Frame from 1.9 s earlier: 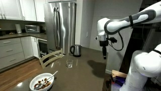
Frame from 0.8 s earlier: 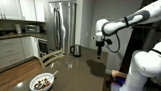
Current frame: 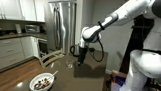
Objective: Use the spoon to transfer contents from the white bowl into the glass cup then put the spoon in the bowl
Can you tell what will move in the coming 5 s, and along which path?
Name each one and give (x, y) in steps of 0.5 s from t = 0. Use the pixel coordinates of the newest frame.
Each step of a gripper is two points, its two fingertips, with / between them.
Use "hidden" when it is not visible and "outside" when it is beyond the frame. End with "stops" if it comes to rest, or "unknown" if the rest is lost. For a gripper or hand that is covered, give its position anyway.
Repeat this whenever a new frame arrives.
gripper: (82, 64)/(79, 66) (75, 66)/(71, 66) (69, 67)/(65, 67) (63, 68)/(57, 68) (59, 69)/(53, 68) (59, 70)/(53, 69) (58, 71)/(51, 69) (56, 73)/(50, 70) (55, 76)/(49, 73) (54, 77)/(50, 75) (55, 77)/(50, 75)

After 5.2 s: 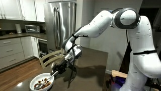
gripper: (55, 76)/(51, 75) (55, 76)/(52, 74) (53, 75)/(53, 74) (53, 74)/(52, 73) (53, 73)/(52, 73) (53, 69)/(52, 69) (53, 68)/(53, 68) (55, 68)/(53, 68) (60, 69)/(54, 69) (60, 70)/(54, 70) (59, 72)/(52, 70)

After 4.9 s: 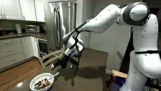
gripper: (59, 71)/(52, 70) (58, 73)/(52, 71) (57, 72)/(51, 71) (56, 72)/(50, 70) (56, 73)/(50, 71) (56, 74)/(49, 71) (55, 75)/(48, 71) (56, 75)/(49, 71) (56, 76)/(49, 71) (53, 76)/(49, 74) (51, 75)/(51, 75)

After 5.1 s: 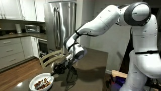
metal spoon: (45, 80) (46, 79) (48, 76) (50, 76) (50, 76) (48, 75) (48, 75) (48, 74) (49, 71) (50, 71) (50, 73)
gripper: (51, 75)/(51, 75) (51, 74)/(51, 74) (54, 71)/(54, 71) (55, 71)/(55, 71) (55, 71)/(55, 71) (53, 70)/(53, 70) (53, 70)/(53, 70) (52, 69)/(52, 69) (53, 65)/(53, 65) (55, 65)/(55, 65) (55, 67)/(54, 67)

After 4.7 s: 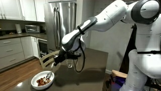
metal spoon: (51, 71) (50, 73) (49, 76) (47, 80) (48, 79) (49, 77) (49, 76) (48, 73) (47, 69) (51, 66) (57, 63)
white bowl of food: (43, 80) (43, 80) (43, 81) (41, 83) stops
gripper: (55, 65)/(55, 65) (55, 68)/(54, 68) (53, 71)/(53, 71) (51, 74)/(51, 74) (53, 73)/(53, 73) (55, 72)/(54, 72) (55, 72)/(54, 72) (54, 69)/(53, 69) (53, 65)/(53, 65) (56, 62)/(56, 62) (62, 59)/(62, 59)

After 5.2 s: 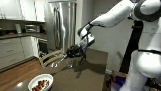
metal spoon: (59, 62) (65, 60) (69, 58) (70, 57) (72, 56) (74, 56) (74, 57) stops
gripper: (65, 59)/(64, 58) (70, 57)/(70, 57) (73, 55)/(73, 55) (75, 54)/(74, 54) (77, 53)/(76, 53) (78, 53)/(78, 53) (78, 54)/(77, 54) (77, 55)/(77, 55) stops

